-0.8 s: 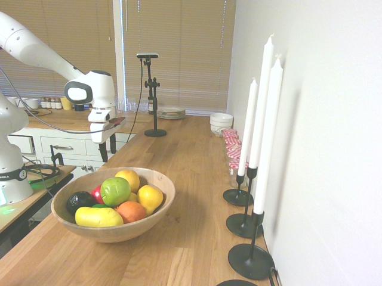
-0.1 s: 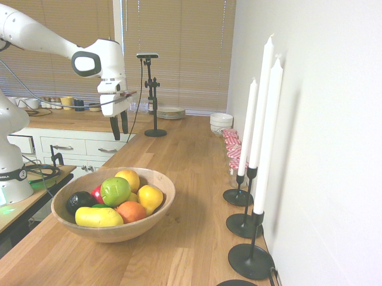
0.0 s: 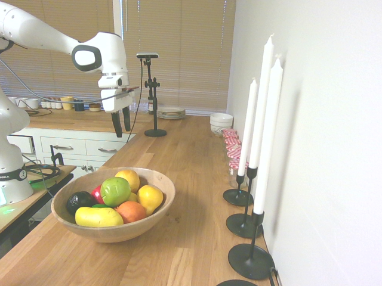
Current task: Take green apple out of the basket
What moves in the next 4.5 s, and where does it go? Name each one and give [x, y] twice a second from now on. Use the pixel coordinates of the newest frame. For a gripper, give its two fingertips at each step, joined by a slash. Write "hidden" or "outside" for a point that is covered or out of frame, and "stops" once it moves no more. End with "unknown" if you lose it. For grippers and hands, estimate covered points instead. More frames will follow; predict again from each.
green apple: [115, 191] [115, 191] [115, 191] [116, 191] [117, 191] [118, 187] [125, 171] [133, 155] [141, 145] [149, 162]
robot gripper: [119, 138]/[128, 131] [118, 155]/[132, 145] [118, 173]/[136, 161] [119, 197]/[138, 181] [114, 209]/[133, 193] [114, 204]/[131, 189] [124, 185]/[138, 173] [133, 166]/[144, 157] [143, 155]/[150, 148] [151, 172]/[157, 164]

